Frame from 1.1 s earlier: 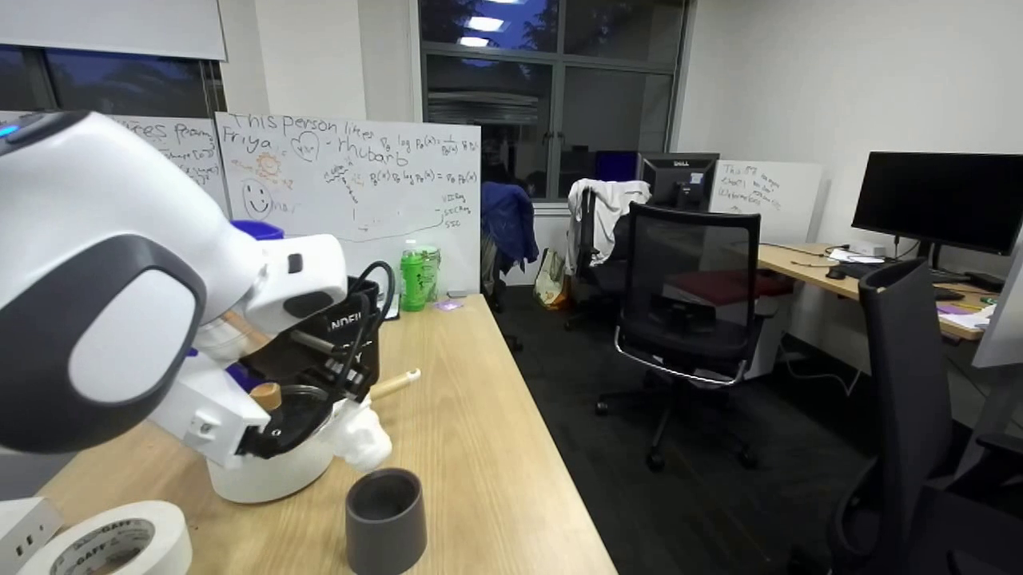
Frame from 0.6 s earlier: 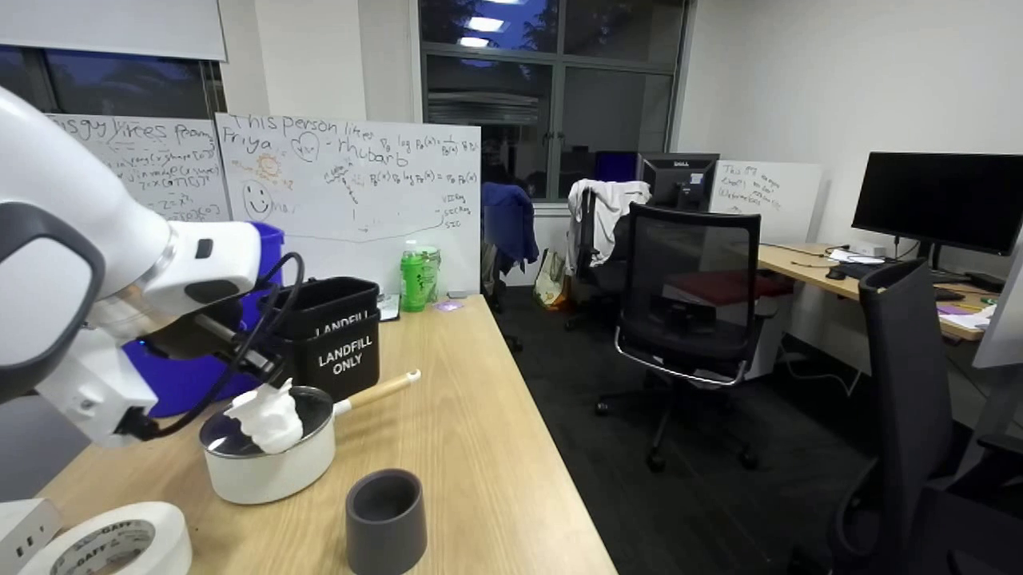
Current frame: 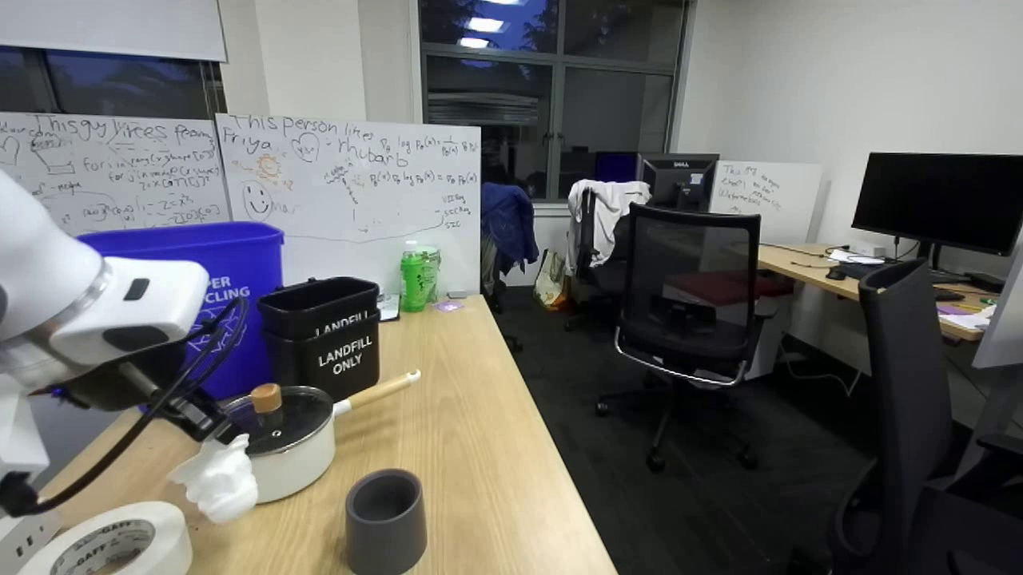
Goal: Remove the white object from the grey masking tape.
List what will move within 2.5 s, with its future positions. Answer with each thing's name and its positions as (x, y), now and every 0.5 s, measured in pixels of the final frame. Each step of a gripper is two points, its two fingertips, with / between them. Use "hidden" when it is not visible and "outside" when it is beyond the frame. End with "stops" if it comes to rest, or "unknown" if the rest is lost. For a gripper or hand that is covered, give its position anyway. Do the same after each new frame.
gripper: (235, 430)/(233, 429) (170, 539)/(169, 537) outside outside outside/(133, 559) outside/(131, 556)

